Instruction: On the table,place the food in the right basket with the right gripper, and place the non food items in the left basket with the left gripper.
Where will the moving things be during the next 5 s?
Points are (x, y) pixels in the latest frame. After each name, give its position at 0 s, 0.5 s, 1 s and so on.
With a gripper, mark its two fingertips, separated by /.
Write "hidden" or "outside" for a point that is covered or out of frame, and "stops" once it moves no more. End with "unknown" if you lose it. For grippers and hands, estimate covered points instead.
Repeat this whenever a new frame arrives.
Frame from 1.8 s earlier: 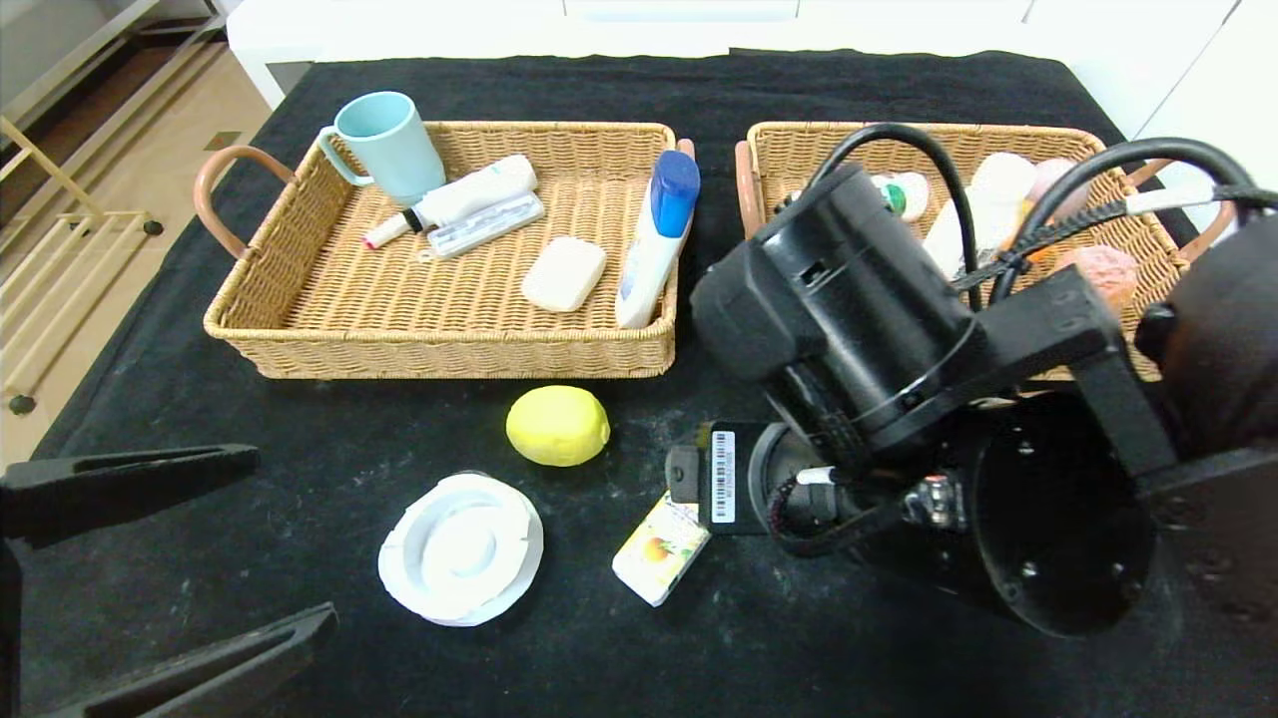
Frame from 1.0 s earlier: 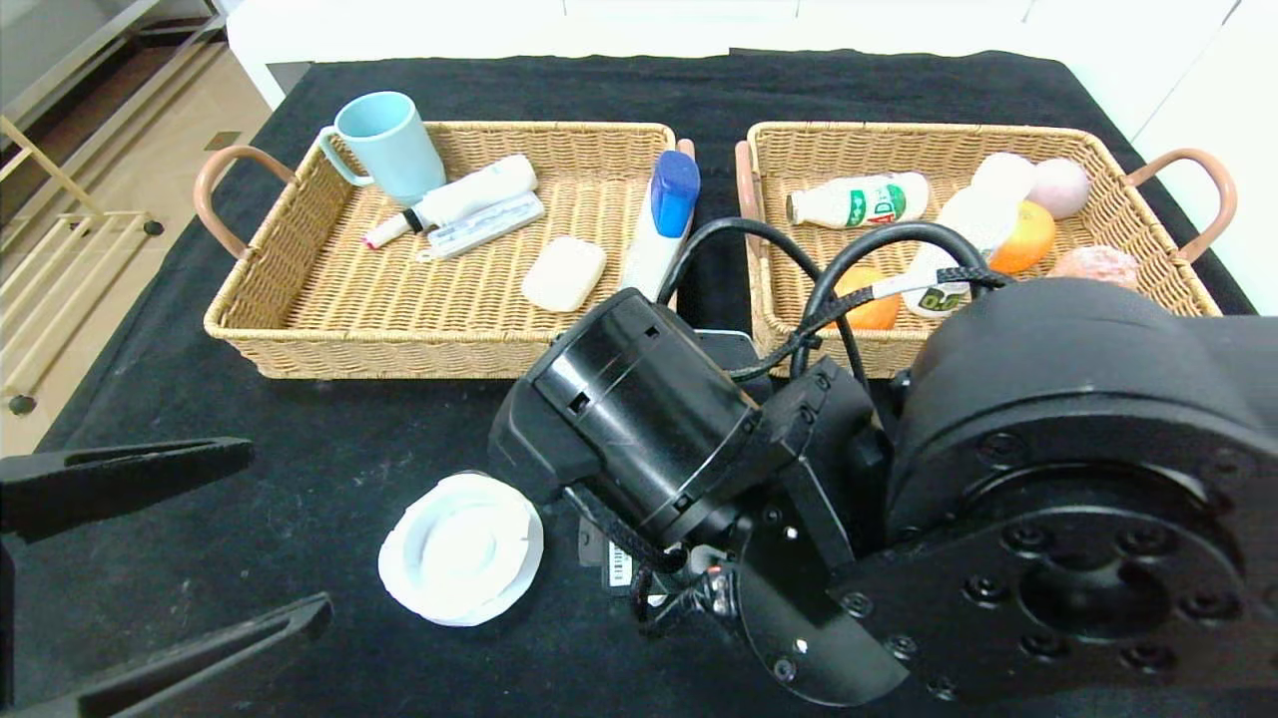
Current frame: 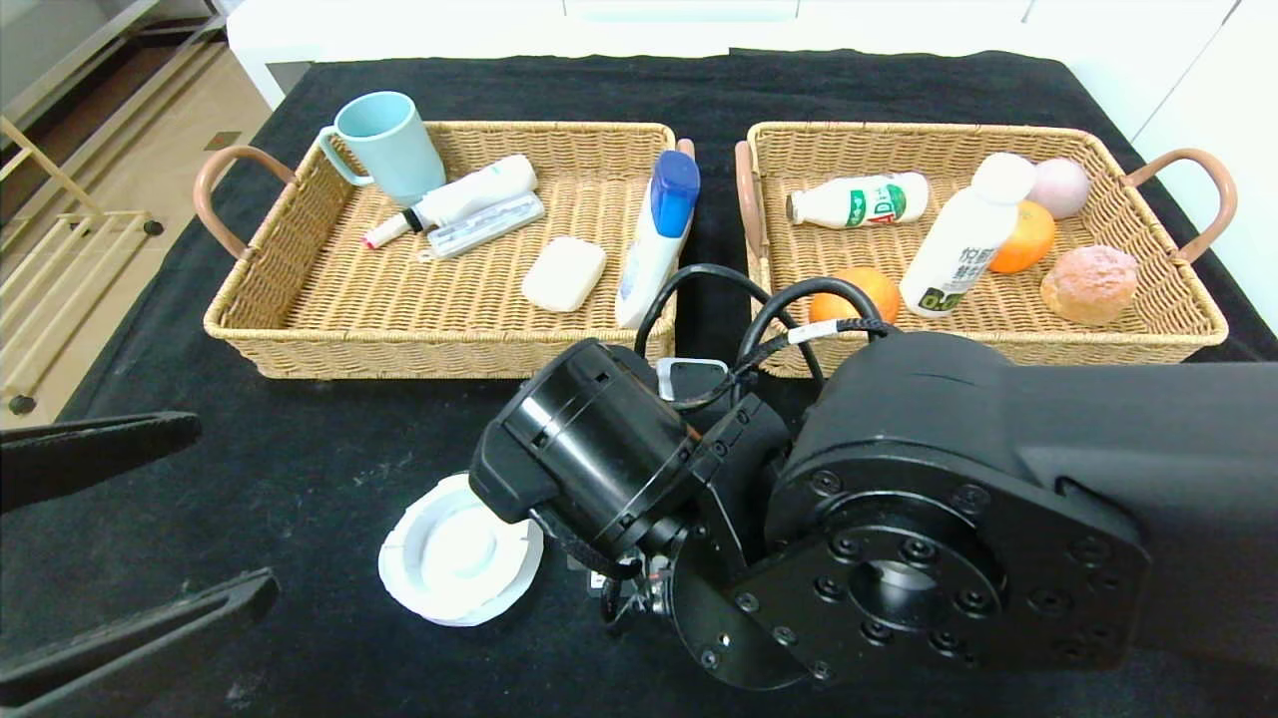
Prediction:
small juice carton: hidden hidden hidden hidden hidden hidden hidden (840, 302) (824, 281) (808, 261) (801, 251)
robot's left gripper: (192, 418)/(259, 572) (198, 422)/(265, 575) (204, 424)/(272, 575) (205, 425)/(273, 576) (206, 425)/(273, 578) (205, 426)/(271, 581) (221, 436)/(288, 589) (220, 435)/(288, 589) (215, 433)/(281, 588) (205, 430)/(270, 587) (205, 430)/(270, 588)
robot's right gripper: (593, 529)/(723, 531) (594, 536)/(721, 537) (621, 537)/(698, 538) (632, 537)/(689, 538) (641, 534)/(699, 534) (706, 504)/(768, 498) (805, 397)/(867, 391) (804, 270)/(863, 268) (798, 209)/(852, 209) (790, 222)/(851, 220) (771, 226)/(865, 223)

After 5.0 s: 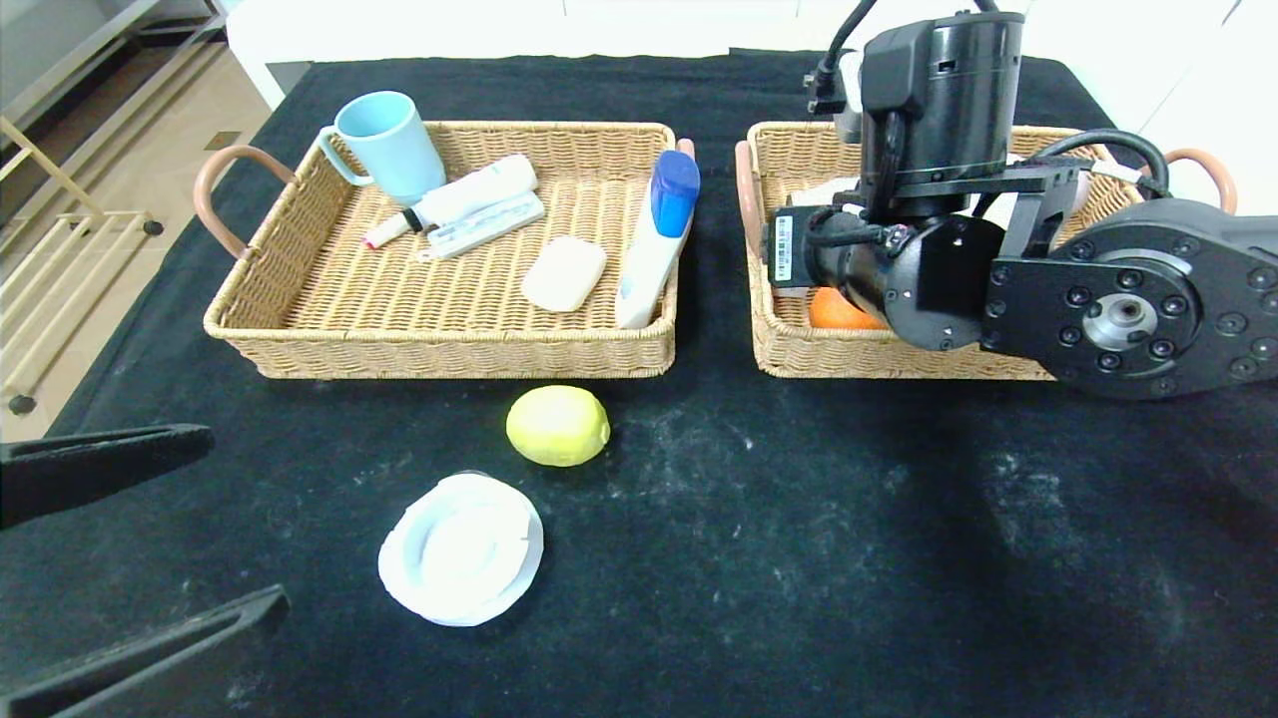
robot's left gripper: (205, 430)/(270, 588) (201, 426)/(272, 578) (243, 438)/(323, 574) (274, 462)/(360, 583) (274, 443)/(377, 544) (228, 471)/(332, 578) (281, 499)/(395, 568) (331, 500)/(444, 545) (344, 504)/(456, 540) (354, 508)/(459, 542) (397, 529)/(417, 536)
robot's right gripper: (771, 226)/(865, 223) (750, 251)/(861, 242) (739, 439)/(847, 369) (797, 565)/(868, 428) (910, 616)/(963, 456) (967, 612)/(1015, 445) (979, 601)/(1028, 437) (982, 601)/(1032, 437) (979, 604)/(1029, 439) stops

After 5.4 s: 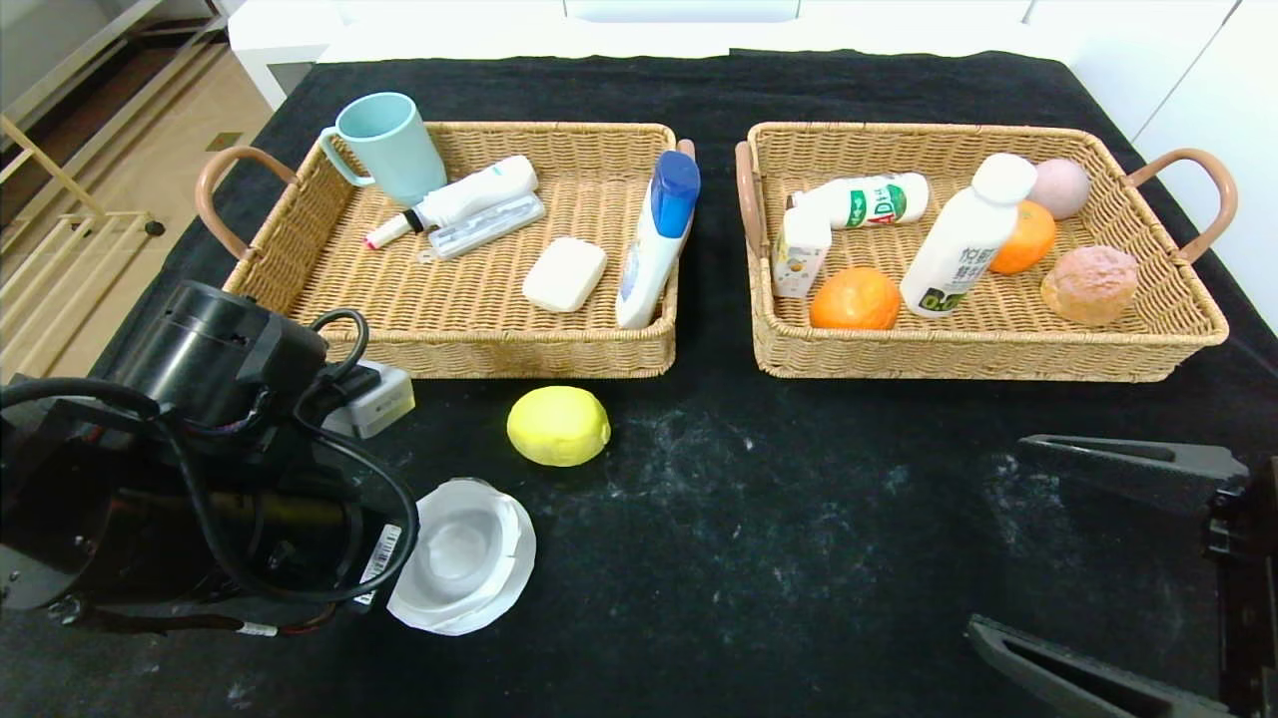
white round dish: (457, 556) (457, 556) (450, 557) (433, 512) (419, 375) (423, 277) (465, 257) (506, 237) (531, 228) (531, 234) (531, 239)
robot's left gripper: (403, 538)/(410, 540) (403, 540)/(410, 543) (398, 545)/(405, 547) (368, 518)/(375, 521) (338, 383)/(346, 384) (344, 231)/(352, 231) (393, 162)/(401, 162) (461, 185)/(468, 185) (457, 203)/(506, 203) (444, 216)/(529, 218) (454, 295)/(561, 310)

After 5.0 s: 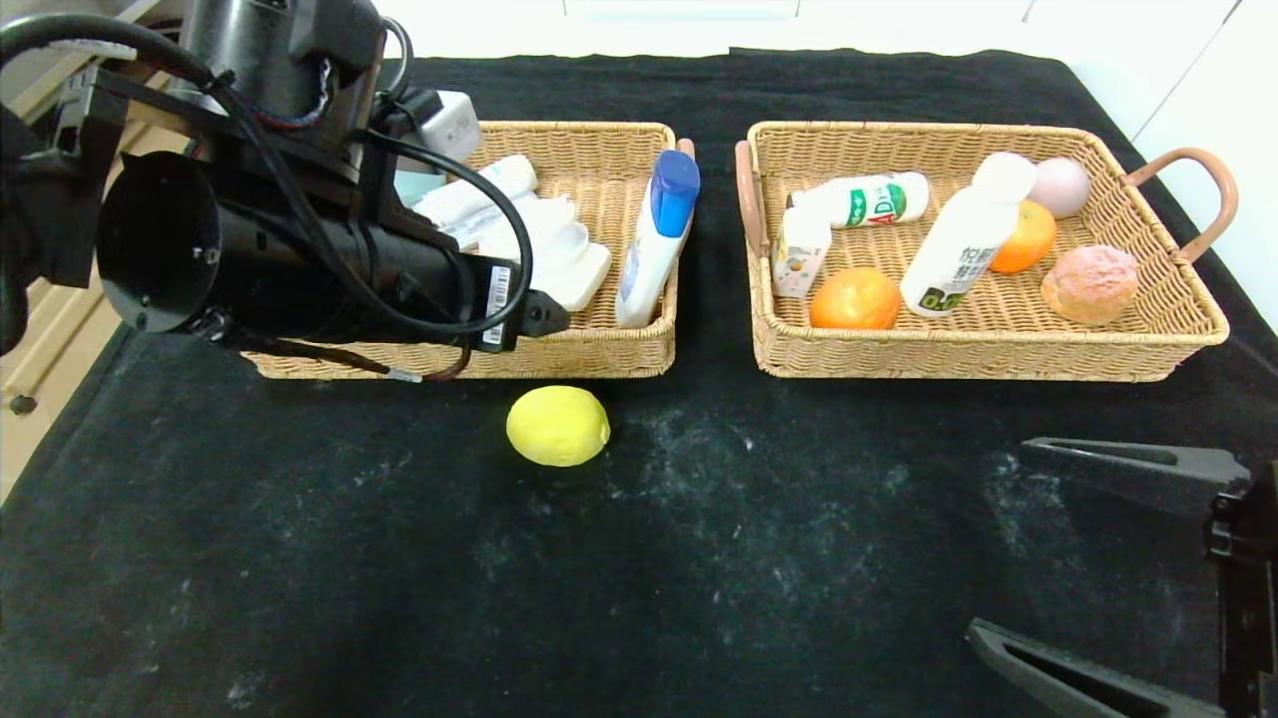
yellow lemon: (557, 425) (557, 425) (557, 425) (557, 425) (557, 425) (557, 425) (557, 425) (557, 425) (592, 423) (637, 420) (681, 417)
robot's left gripper: (454, 295)/(561, 310) (484, 362)/(595, 387) (506, 391)/(615, 419) (509, 400)/(616, 428) (513, 404)/(619, 430) (513, 405)/(617, 430) (526, 412)/(604, 431) (528, 413)/(604, 432) (529, 416)/(604, 435) (559, 399)/(642, 426) (649, 399)/(737, 432)
robot's right gripper: (977, 614)/(1028, 448) (977, 613)/(1028, 448) (977, 613)/(1029, 447) (978, 612)/(1029, 447) (982, 612)/(1033, 446) (981, 606)/(1033, 444) (980, 605)/(1033, 444) (980, 606)/(1033, 445) (980, 608)/(1033, 446) (1004, 596)/(1063, 427) (1027, 603)/(1082, 423)

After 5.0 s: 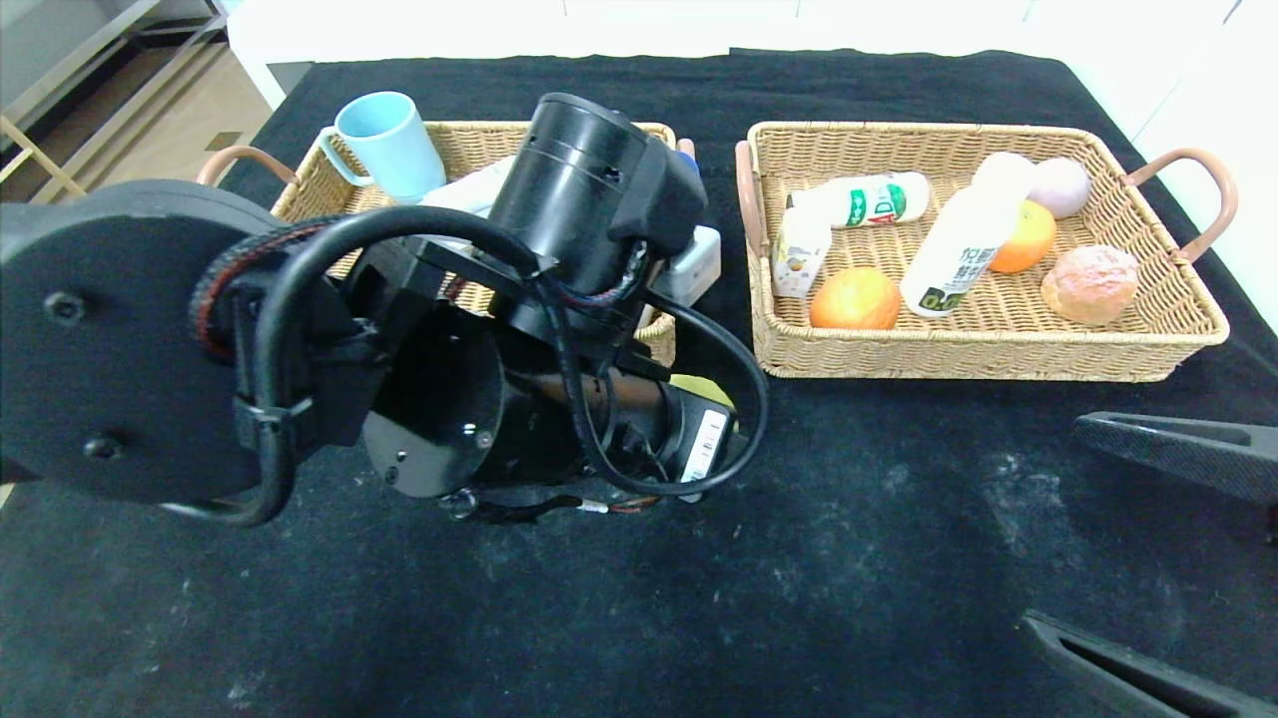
yellow lemon: (681, 417) (791, 430) (849, 471) (872, 509) (876, 522) (879, 534) hidden hidden (885, 546) stops
robot's left gripper: (649, 399)/(737, 432) (756, 404)/(853, 442) (822, 458)/(916, 502) (848, 489)/(942, 535) (848, 499)/(939, 544) (843, 505)/(936, 552) (836, 501)/(950, 559) (828, 485)/(953, 547) (783, 454)/(913, 512) (673, 419)/(789, 479) (572, 432)/(668, 507)
robot's right gripper: (1027, 603)/(1082, 423) (1112, 598)/(1158, 398) (1212, 572)/(1250, 362) (1222, 563)/(1262, 357) (1226, 561)/(1268, 357) (1227, 563)/(1268, 358) (1236, 556)/(1276, 353) (1251, 545)/outside (1253, 545)/outside (1182, 539)/(1237, 356) (1067, 534)/(1136, 383)

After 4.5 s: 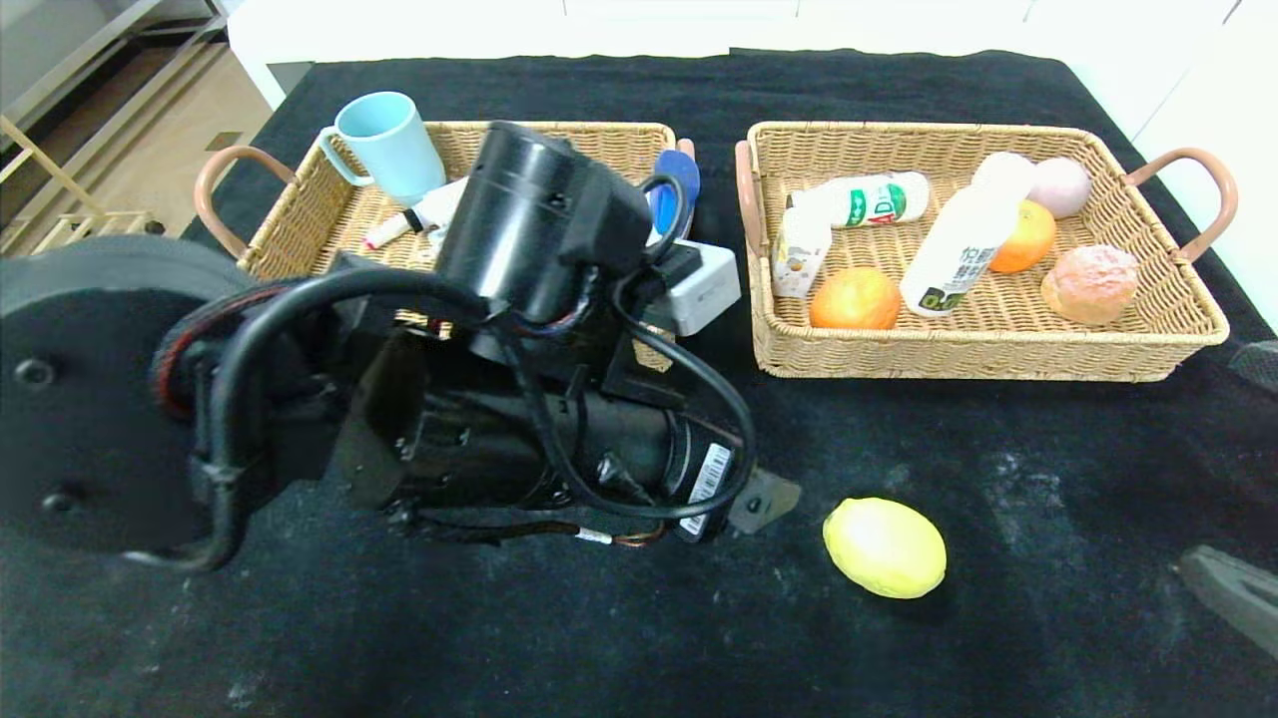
robot's left gripper: (680, 422)/(797, 481) (578, 433)/(675, 508) (499, 441)/(592, 526) (470, 436)/(565, 527) stops
robot's right gripper: (1190, 539)/(1244, 354) (1072, 534)/(1141, 381) (1012, 533)/(1082, 398) (986, 510)/(1061, 392) (910, 425)/(1029, 369) (866, 459)/(1000, 433) (850, 476)/(987, 463) (832, 486)/(963, 473) (823, 499)/(950, 483) (816, 515)/(940, 498) (816, 533)/(940, 513)

